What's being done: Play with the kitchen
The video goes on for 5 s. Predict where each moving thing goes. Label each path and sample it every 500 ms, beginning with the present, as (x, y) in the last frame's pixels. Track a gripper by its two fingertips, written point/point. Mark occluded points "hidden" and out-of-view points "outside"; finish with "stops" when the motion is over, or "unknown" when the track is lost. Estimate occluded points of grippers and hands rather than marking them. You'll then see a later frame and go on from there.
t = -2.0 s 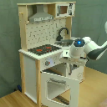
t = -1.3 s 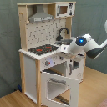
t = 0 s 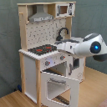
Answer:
gripper: (60, 51)/(68, 54) (59, 54)/(67, 57) (57, 58)/(65, 61) (58, 63)/(65, 66) (60, 69)/(66, 73) (62, 74)/(67, 78) (63, 78)/(67, 83) (63, 82)/(67, 88) (64, 84)/(67, 91) (65, 86)/(67, 94) (66, 88)/(67, 96)

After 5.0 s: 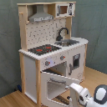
white oven door with window and gray handle: (59, 92) (59, 92) (59, 92) (59, 92) (60, 92) (60, 90) (60, 88) (59, 85) (57, 83) (55, 82) (54, 81)
gripper: (66, 88)/(67, 96) (67, 90)/(68, 99) (68, 95)/(68, 95) (69, 93)/(69, 93) (71, 89)/(71, 89) (73, 87)/(73, 87) (72, 81)/(72, 81) (69, 77)/(69, 77) (66, 75)/(66, 75) (63, 73)/(63, 73) (61, 72)/(61, 72)

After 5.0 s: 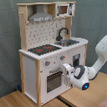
gripper: (61, 72)/(61, 72) (61, 70)/(62, 73) (62, 68)/(63, 75) (63, 66)/(64, 73) (63, 65)/(65, 72) (63, 64)/(65, 70) (62, 64)/(65, 69) (60, 63)/(64, 67) (58, 63)/(63, 66) (58, 61)/(63, 63) (60, 58)/(65, 61)

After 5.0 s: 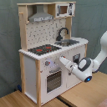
gripper: (60, 58)/(65, 61) (61, 56)/(65, 59) (62, 55)/(66, 59) (61, 55)/(65, 59) (60, 56)/(64, 60) (62, 58)/(62, 58) stops

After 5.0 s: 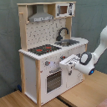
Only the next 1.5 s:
gripper: (62, 58)/(62, 58) (60, 59)/(63, 57) (59, 59)/(64, 57) (59, 60)/(65, 58)

